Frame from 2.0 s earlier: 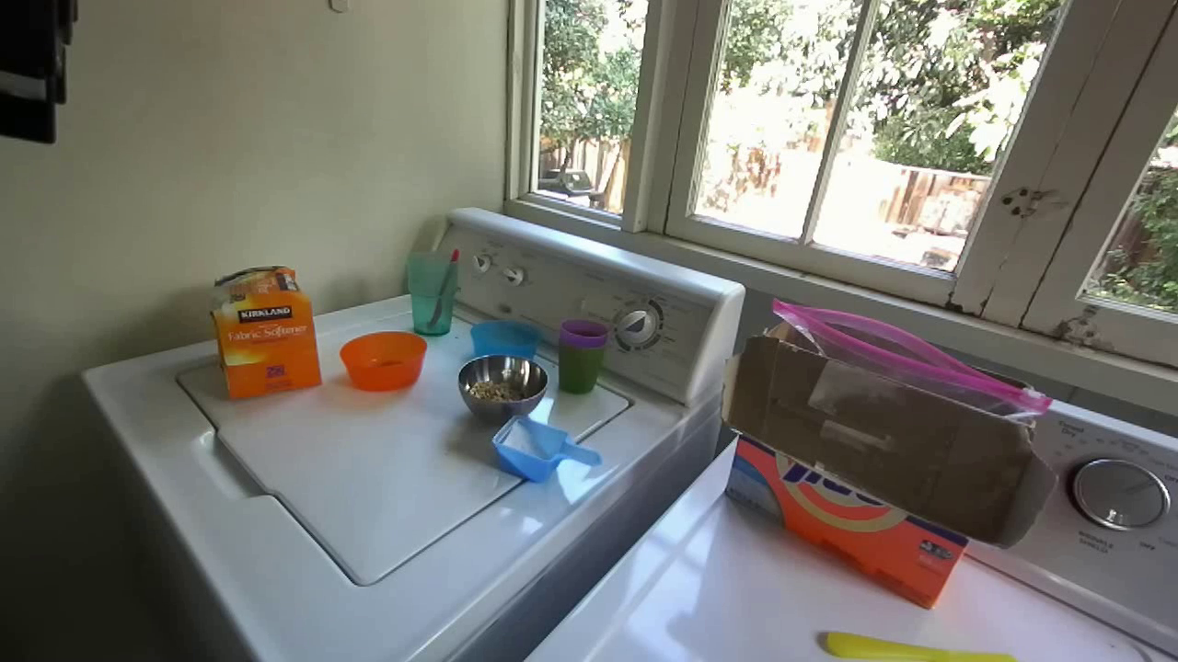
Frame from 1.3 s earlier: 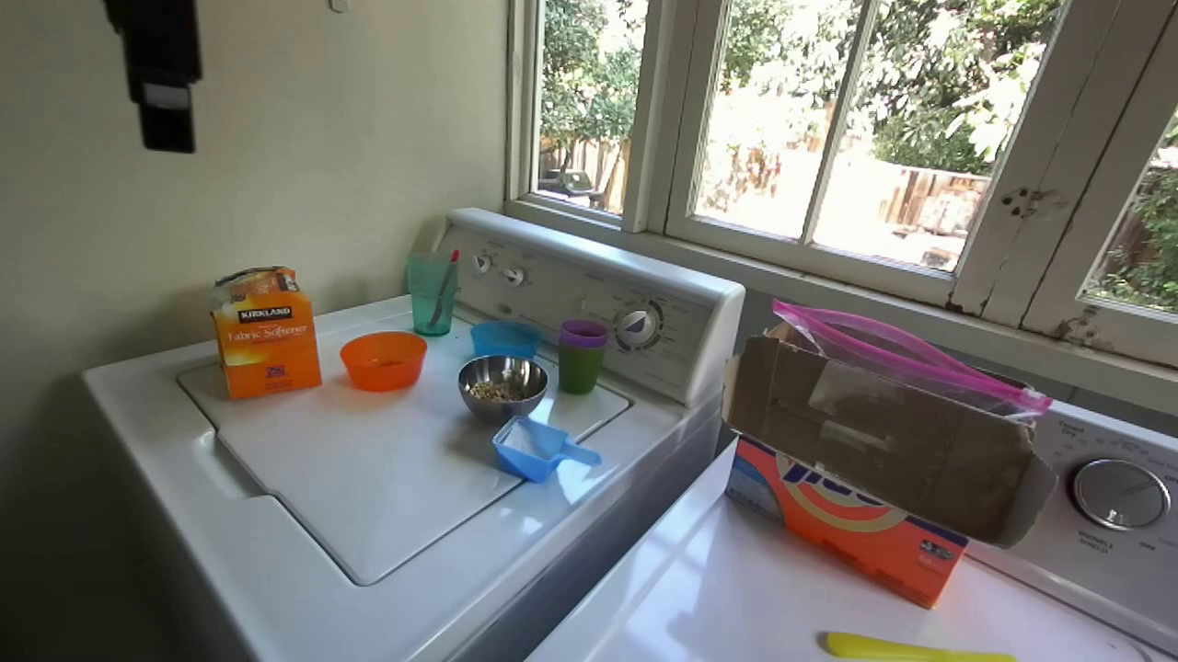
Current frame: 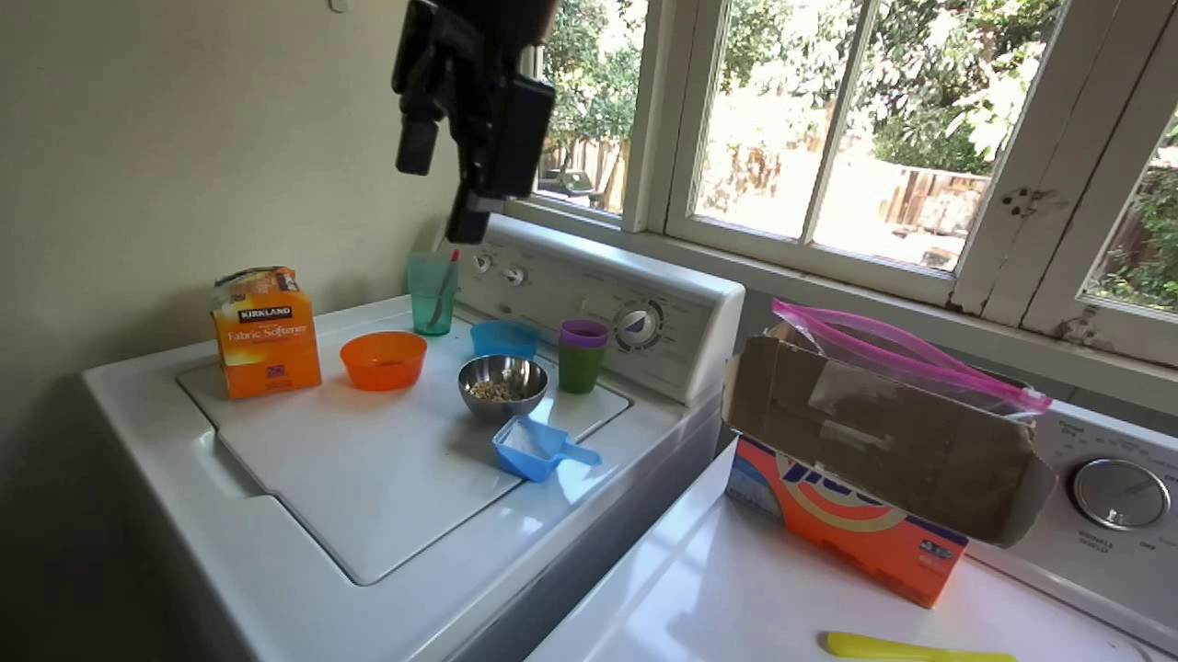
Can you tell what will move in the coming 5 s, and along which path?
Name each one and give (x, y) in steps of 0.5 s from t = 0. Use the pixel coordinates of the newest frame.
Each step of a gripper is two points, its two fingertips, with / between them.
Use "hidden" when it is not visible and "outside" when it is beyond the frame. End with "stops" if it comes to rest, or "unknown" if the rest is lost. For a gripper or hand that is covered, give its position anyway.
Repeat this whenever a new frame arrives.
gripper: (459, 240)/(409, 177) (567, 351)/(507, 275) (581, 361)/(521, 286) (592, 432)/(526, 352) (610, 486)/(550, 403) (630, 465)/(567, 391) (653, 463)/(591, 400) (658, 479)/(601, 416) (642, 486)/(592, 423) (619, 505)/(578, 441) (608, 496)/(575, 431)

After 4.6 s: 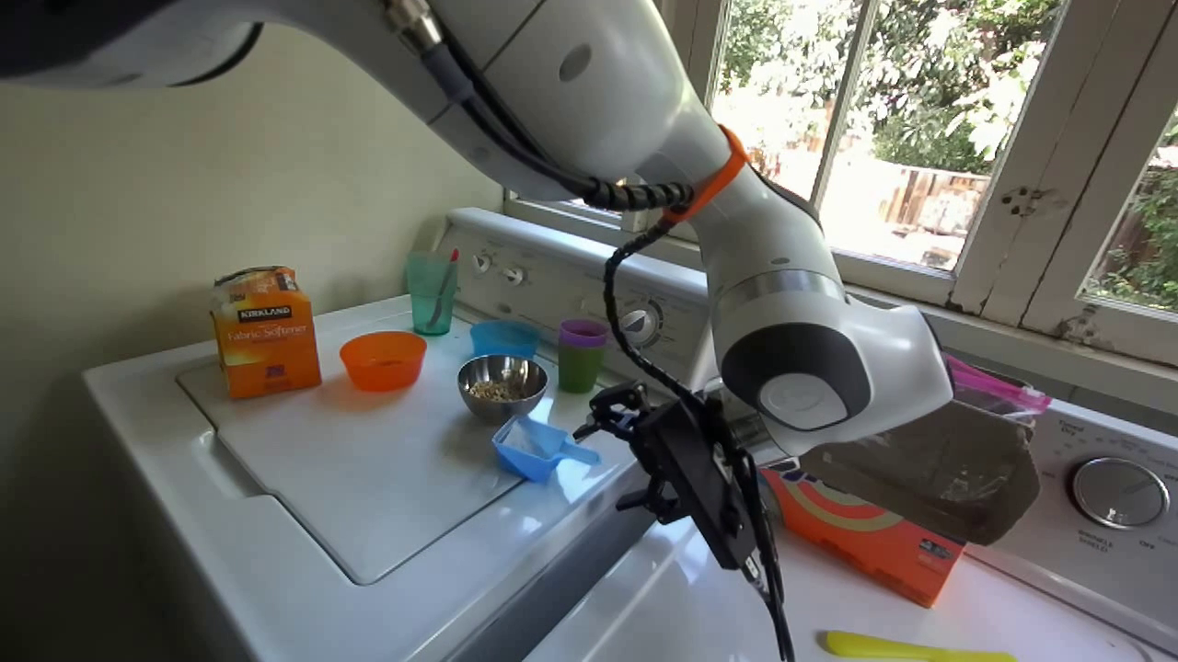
gripper: (617, 505)/(577, 441) (605, 493)/(573, 427) (591, 488)/(561, 423) (582, 483)/(553, 420) (577, 480)/(549, 417) (579, 469)/(554, 406) (576, 477)/(554, 412) (579, 476)/(558, 412) (585, 467)/(562, 406) (589, 458)/(566, 400) (581, 453)/(561, 394)

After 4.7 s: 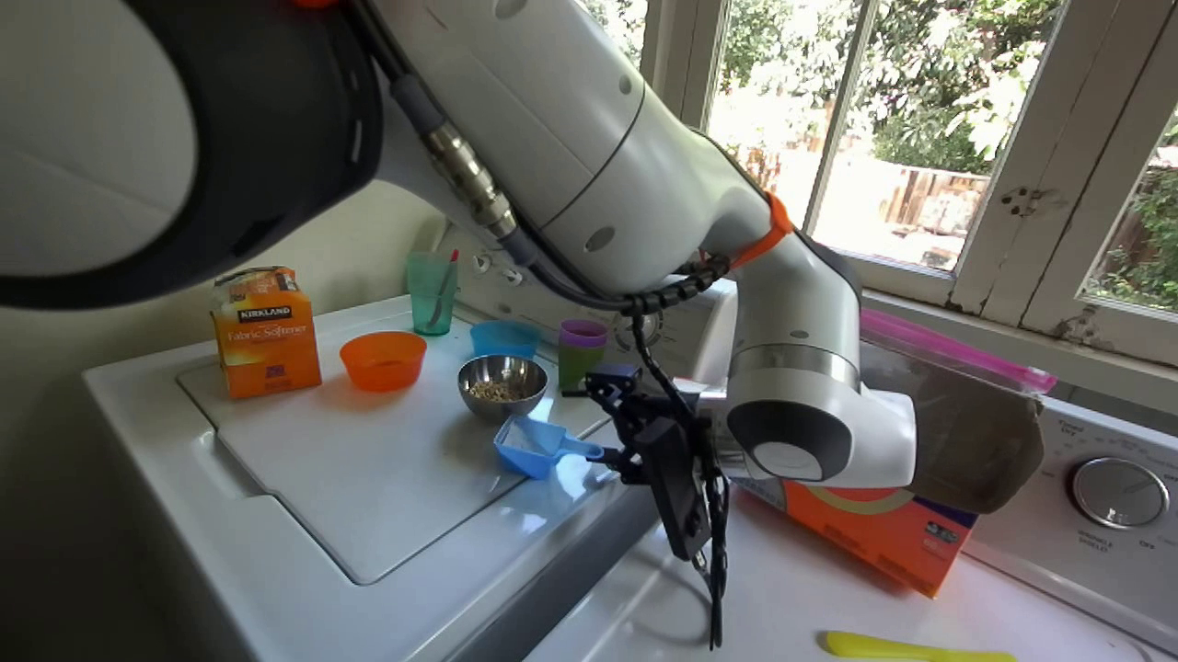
gripper: (586, 456)/(564, 398) (576, 451)/(558, 391) (576, 450)/(562, 387) (578, 455)/(567, 390) (570, 447)/(563, 403) (569, 447)/(565, 414) (569, 439)/(569, 431) (571, 438)/(571, 436) (574, 461)/(572, 418) (577, 486)/(572, 415) (568, 496)/(558, 424)

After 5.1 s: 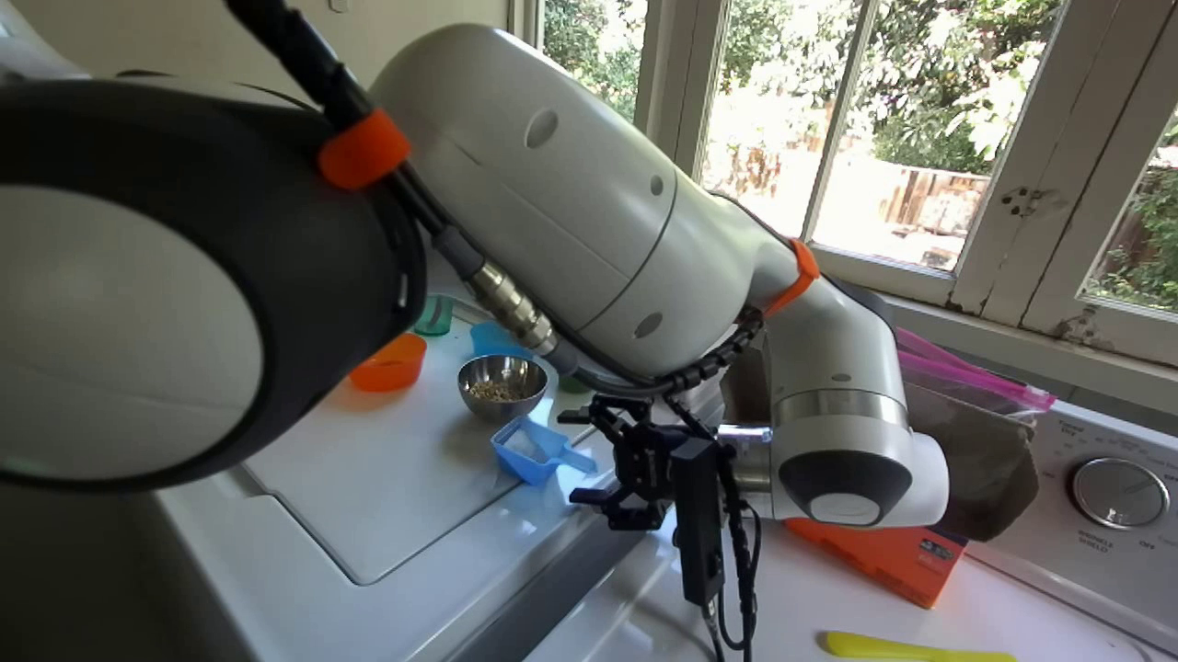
gripper: (569, 496)/(558, 425) (582, 493)/(567, 425) (583, 484)/(570, 416) (585, 472)/(574, 405) (583, 473)/(572, 407) (574, 475)/(568, 407) stops

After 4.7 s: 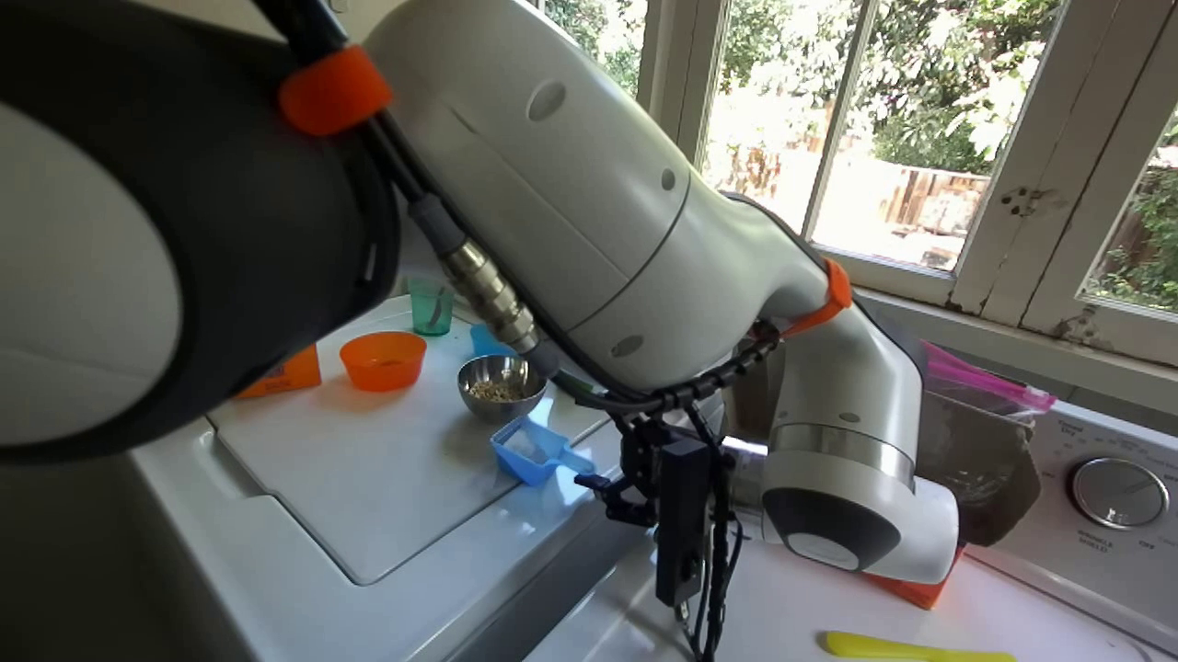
blue plastic scoop: (537, 451) (537, 451) (536, 451) (534, 449) (526, 437) (519, 403) (520, 409) (524, 425) (533, 428) (543, 412) (560, 392)
orange Tide detergent box with zip bag: (872, 460) (872, 460) (872, 460) (872, 460) (872, 460) (872, 460) (873, 460) (876, 458) (882, 449) (889, 430) (889, 431)
gripper: (575, 478)/(576, 407) (574, 472)/(576, 402) (576, 468)/(579, 399) (573, 461)/(577, 396) (566, 436)/(569, 411) (568, 424)/(568, 421) (571, 426)/(571, 423) (576, 434)/(576, 431) (586, 430)/(585, 427) (594, 409)/(594, 407) (614, 388)/(613, 386)

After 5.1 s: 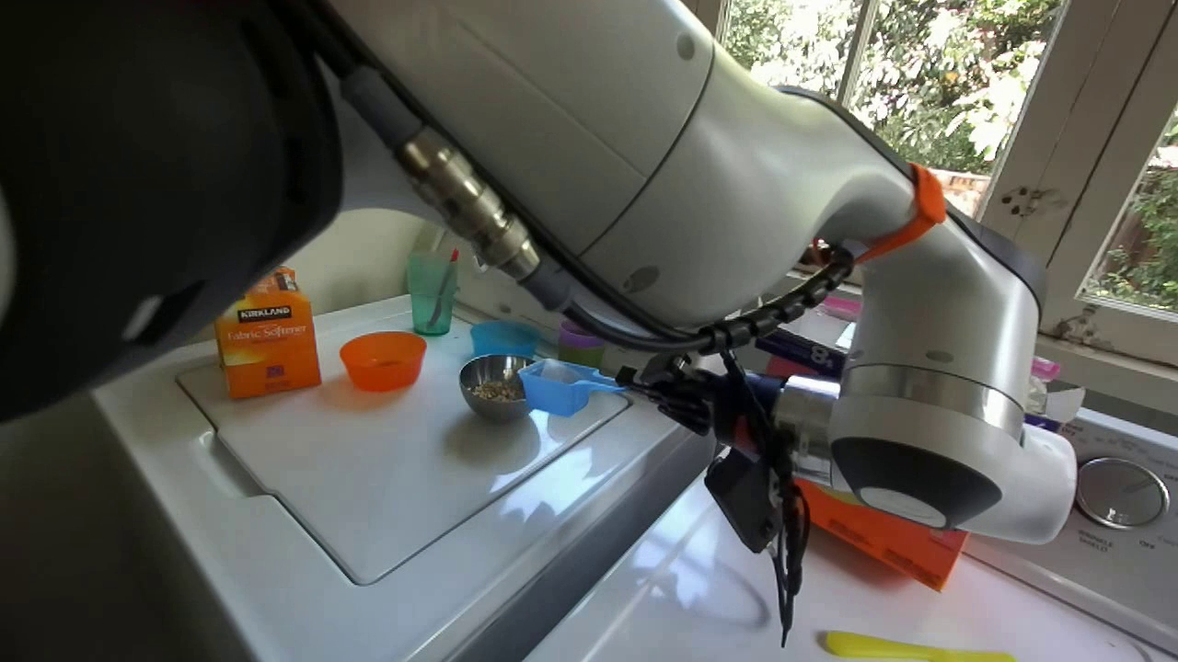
blue plastic scoop: (565, 386) (570, 366) (565, 362) (607, 324) (628, 300) (647, 276) (655, 247) (664, 218) (716, 198) (800, 180) (843, 175)
orange Tide detergent box with zip bag: (889, 432) (883, 451) (878, 451) (876, 449) (875, 451) (874, 453) stops
gripper: (618, 383)/(617, 382) (622, 366)/(621, 364) (620, 366)/(618, 364) (655, 332)/(654, 330) (706, 293)/(704, 291) (699, 284)/(698, 281) (703, 253)/(701, 249) (720, 201)/(718, 198) (756, 203)/(753, 200) (875, 149)/(872, 145) (913, 154)/(910, 150)

